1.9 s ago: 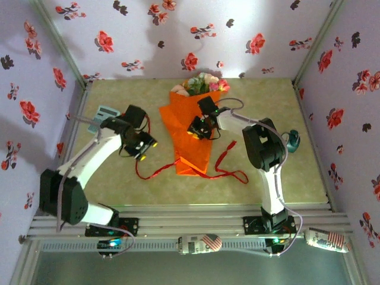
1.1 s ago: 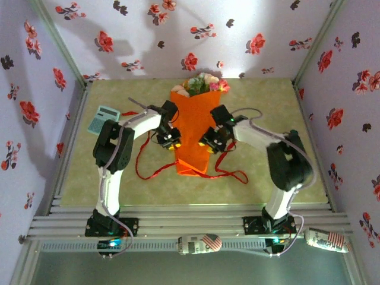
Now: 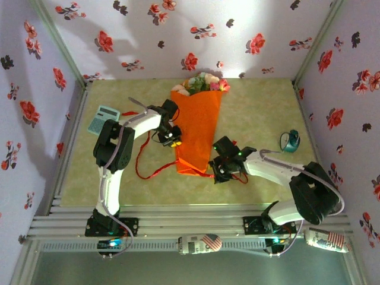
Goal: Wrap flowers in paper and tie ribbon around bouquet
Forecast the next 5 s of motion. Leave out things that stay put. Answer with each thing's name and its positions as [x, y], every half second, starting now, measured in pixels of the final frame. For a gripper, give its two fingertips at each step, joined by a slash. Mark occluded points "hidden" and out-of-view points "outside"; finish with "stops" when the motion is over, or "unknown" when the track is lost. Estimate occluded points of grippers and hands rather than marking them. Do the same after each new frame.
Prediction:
flower bouquet in orange paper: [197, 121] [197, 121] [197, 118] [198, 116] [199, 115] [198, 115] [197, 115] [200, 115] [203, 114] [203, 113] [205, 111]
robot's left gripper: [177, 145]/[179, 144] [177, 144]/[178, 144] [180, 136]/[181, 135] [182, 133]/[183, 132] [179, 135]/[179, 135] [178, 135]/[179, 135] [176, 136]/[177, 136] [168, 140]/[175, 133] [166, 165]/[170, 150] [177, 153]/[177, 149] [165, 178]/[165, 178]
robot's right gripper: [211, 170]/[213, 179] [210, 178]/[210, 179] [225, 190]/[225, 190] [207, 149]/[215, 159] [196, 147]/[204, 154] [199, 146]/[207, 153] [192, 139]/[199, 146] [194, 142]/[194, 142] [200, 139]/[200, 139] [200, 138]/[200, 139] [201, 136]/[202, 136]

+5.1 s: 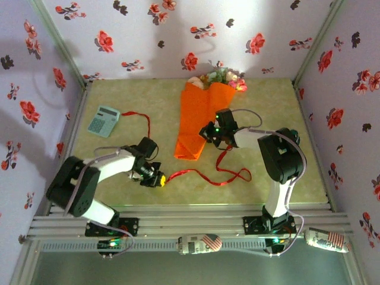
flower bouquet in orange paper: [205, 110] [201, 118] [197, 125] [197, 126] [197, 127] stops
red ribbon: [186, 165] [187, 156] [187, 146] [187, 148] [187, 149] [187, 149] [187, 149] [188, 146] [191, 142] stops
robot's left gripper: [163, 183]/[164, 183] [171, 149]/[171, 149] [170, 132]/[170, 132] [155, 133]/[159, 123] [182, 150]/[186, 144] [179, 159]/[181, 155] [178, 159]/[181, 155] [179, 159]/[181, 156] [189, 157]/[191, 154] [191, 151]/[194, 148] [159, 137]/[164, 127]
robot's right gripper: [200, 134]/[201, 135] [198, 133]/[198, 134] [192, 151]/[192, 151] [193, 154]/[194, 155] [192, 155]/[197, 160] [210, 158]/[215, 167] [215, 166]/[216, 173] [220, 152]/[220, 153] [233, 139]/[233, 139] [223, 129]/[224, 134] [185, 146]/[188, 151]

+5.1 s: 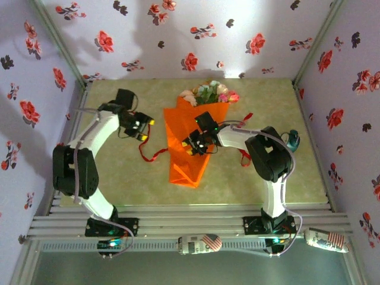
red ribbon: [192, 141] [193, 138] [193, 135] [196, 131] [206, 129] [213, 137] [214, 138] stops
robot's left gripper: [147, 136]/[153, 125] [138, 146]/[149, 138] [141, 134]/[141, 134] [129, 96]/[129, 96] [184, 92]/[184, 92] [199, 116]/[211, 112] [178, 125]/[188, 118] [173, 143]/[179, 132] [171, 147]/[176, 137] stops
robot's right gripper: [184, 146]/[187, 151] [184, 148]/[187, 153] [183, 148]/[187, 154] [180, 153]/[185, 159] [180, 153]/[185, 159] [179, 151]/[183, 158] [178, 151]/[183, 158] [179, 151]/[183, 158] [196, 124]/[202, 131] [199, 121]/[204, 127] [212, 114]/[212, 115]

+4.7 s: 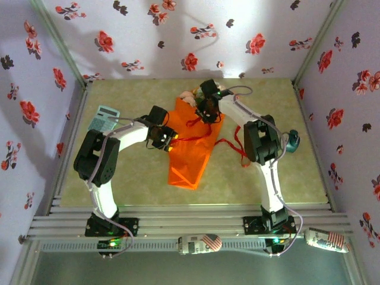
red ribbon: [214, 137] [217, 137] [219, 137] [219, 137] [219, 138] [212, 137] [204, 137] stops
robot's left gripper: [171, 146]/[176, 138] [172, 147]/[176, 139] [172, 146]/[175, 140] [173, 147]/[176, 140] [173, 147]/[176, 140] [174, 143]/[178, 136] [175, 141]/[176, 140] [175, 138]/[175, 138] [175, 136]/[175, 136] stops
robot's right gripper: [199, 117]/[202, 120] [225, 109]/[225, 109] [241, 104]/[247, 113] [237, 130]/[245, 136] [241, 134]/[241, 135] [212, 123]/[212, 123] [184, 107]/[184, 107] [186, 123]/[186, 124] [184, 132]/[190, 134] [192, 113]/[194, 114] [180, 129]/[180, 130]

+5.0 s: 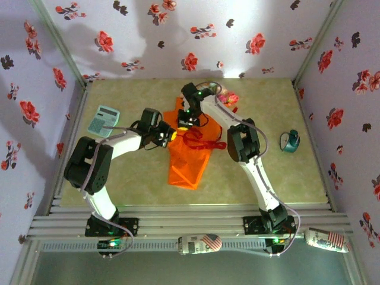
robot's left gripper: [175, 134]/[175, 133] [175, 133]/[175, 133] [175, 133]/[175, 133] [174, 136]/[174, 136] [174, 135]/[174, 135] [173, 131]/[173, 131] [175, 130]/[176, 130] [177, 129]/[177, 129] [171, 133]/[175, 124] [171, 139]/[174, 133] [172, 143]/[175, 139]
robot's right gripper: [180, 129]/[180, 129] [180, 132]/[180, 132] [187, 117]/[188, 117] [174, 137]/[175, 137] [176, 135]/[179, 136] [180, 132]/[189, 134] [180, 137]/[192, 133] [181, 140]/[192, 136] [186, 139]/[189, 138] stops

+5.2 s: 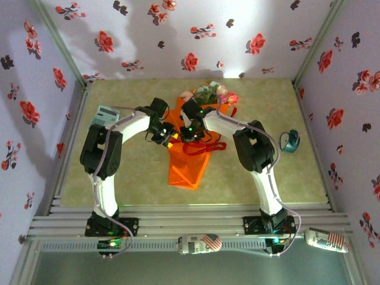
red ribbon: [202, 140] [202, 140] [201, 140] [199, 140] [198, 139] [197, 138] [196, 137] [189, 132] [187, 132] [189, 134] [191, 137]
robot's left gripper: [172, 144]/[175, 139] [174, 144]/[175, 142] [171, 142]/[171, 141] [161, 135]/[161, 135] [153, 125]/[153, 125] [153, 122]/[153, 122] [156, 106]/[156, 105] [141, 92]/[141, 91] [112, 92]/[112, 91] [136, 119]/[142, 106] [168, 144]/[173, 133]
robot's right gripper: [184, 141]/[187, 140] [184, 140]/[187, 140] [181, 138]/[189, 137] [195, 120]/[204, 124] [211, 131]/[218, 137] [203, 139]/[209, 146] [206, 142]/[206, 143] [226, 136]/[226, 136] [235, 140]/[235, 141] stops

